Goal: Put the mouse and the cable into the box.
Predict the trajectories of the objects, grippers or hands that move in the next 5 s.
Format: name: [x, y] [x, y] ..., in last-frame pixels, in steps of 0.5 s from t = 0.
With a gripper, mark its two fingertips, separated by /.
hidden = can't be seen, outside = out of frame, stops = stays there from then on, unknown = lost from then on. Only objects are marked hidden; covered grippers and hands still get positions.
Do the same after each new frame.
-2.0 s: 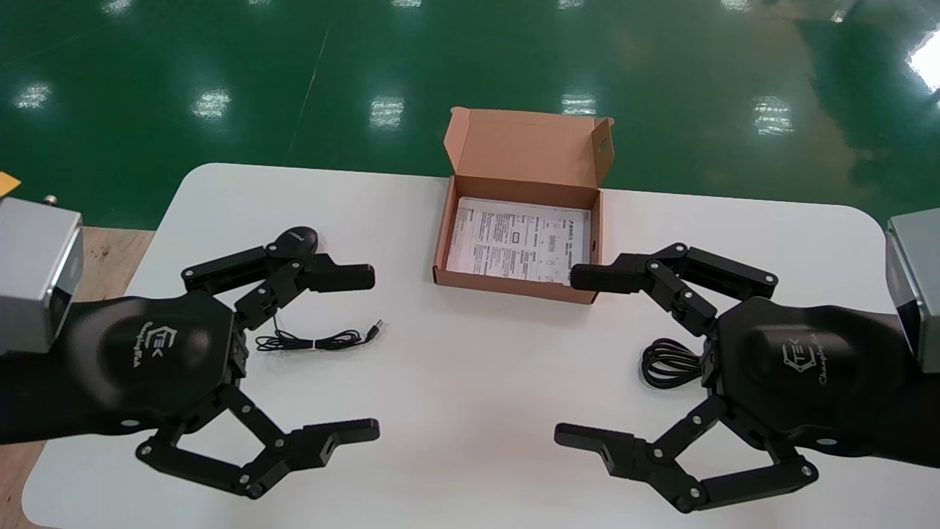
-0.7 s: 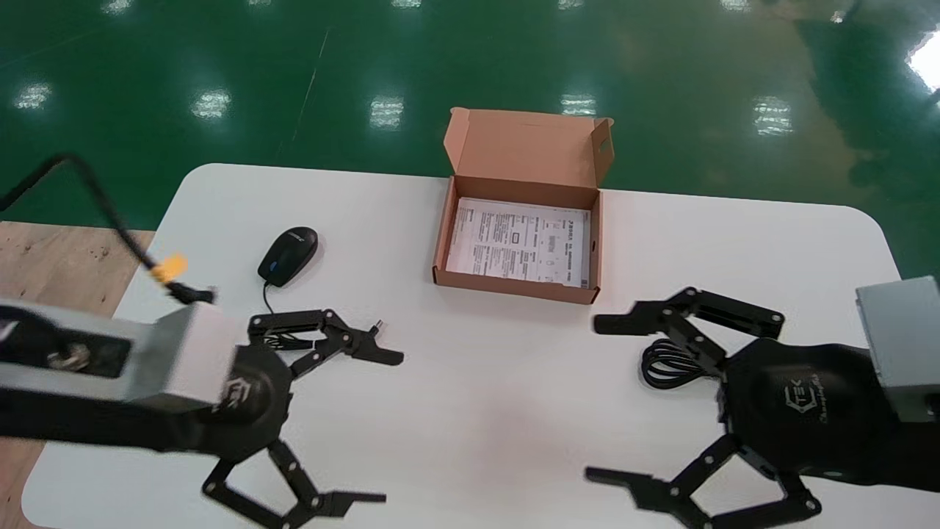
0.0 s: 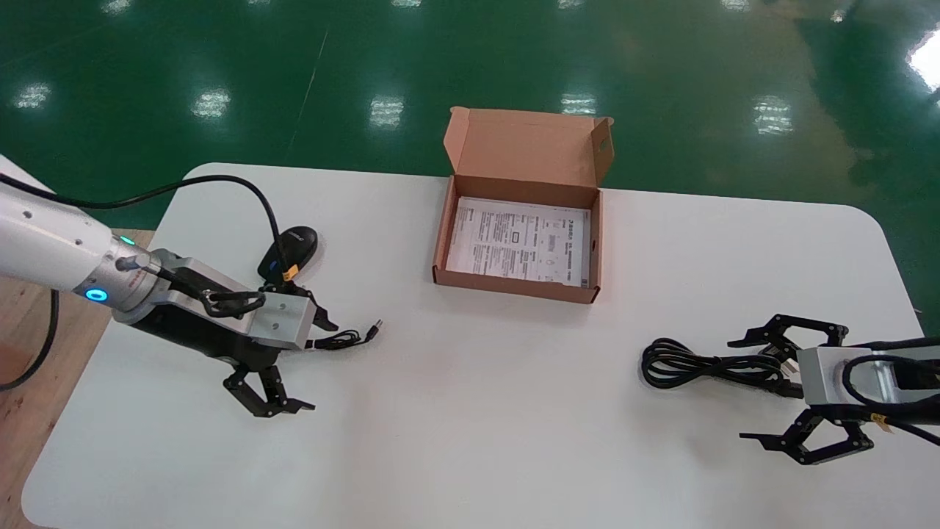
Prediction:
black wired mouse: [288, 256] [288, 256] [288, 256] [288, 256] [288, 256] [286, 224] [281, 144] [276, 64] [316, 29] [289, 46] [338, 85]
coiled black power cable: [718, 366] [718, 366] [718, 366] [718, 365] [717, 364] [688, 328] [615, 240] [542, 153] [505, 203] [510, 245] [511, 251]
robot's left gripper: [315, 404]/[336, 341] [305, 388]/[323, 331] [297, 373]/[313, 318] [298, 370]/[313, 318] [304, 365]/[315, 326] [310, 355]/[315, 338] [306, 278]/[307, 272] [277, 31]/[278, 23] outside outside [387, 10]/[388, 2]
robot's right gripper: [740, 421]/[731, 349] [746, 393]/[737, 330] [745, 387]/[738, 325] [745, 386]/[738, 328] [739, 378]/[734, 335] [733, 365]/[731, 347] [720, 271]/[720, 264] [587, 145]/[586, 139] [528, 198]/[526, 192] [532, 236]/[530, 230] [560, 196]/[557, 182]

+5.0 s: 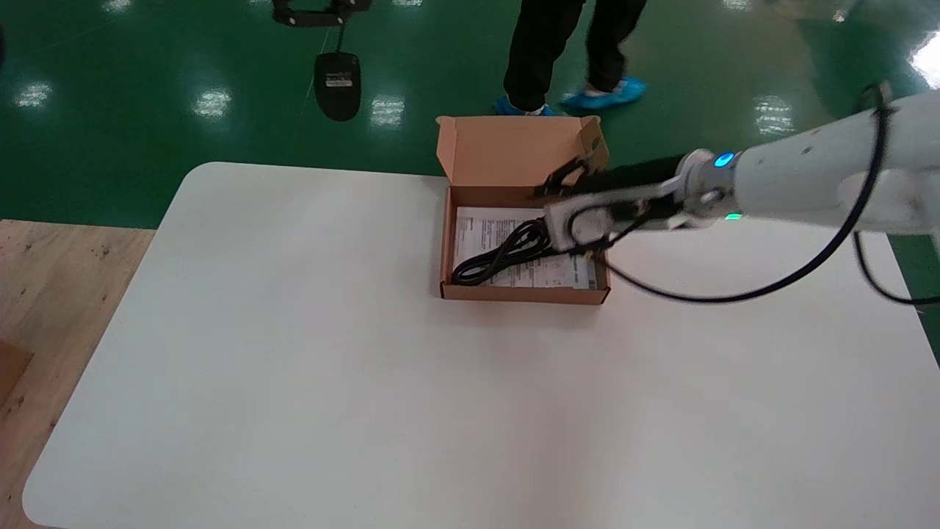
black wired mouse: [338, 85] [415, 151] [493, 216] [555, 269] stops
robot's left gripper: [387, 10]/[388, 2] [524, 128]/[526, 121] [528, 192]/[529, 186] [499, 230]/[500, 225] [497, 244]/[499, 235] [511, 282]/[508, 251] [499, 305]/[484, 246] [449, 333]/[432, 250] [372, 413]/[368, 295] [355, 438]/[355, 310] [360, 431]/[359, 306]
robot's right gripper: [560, 196]/[557, 182] [716, 100]/[724, 54] [802, 120]/[820, 52] [816, 121]/[836, 44] [802, 127]/[824, 51] [729, 140]/[760, 67] [665, 172]/[698, 100] [614, 240]/[643, 160] [581, 381]/[593, 269] [578, 428]/[585, 302] [579, 412]/[588, 291]

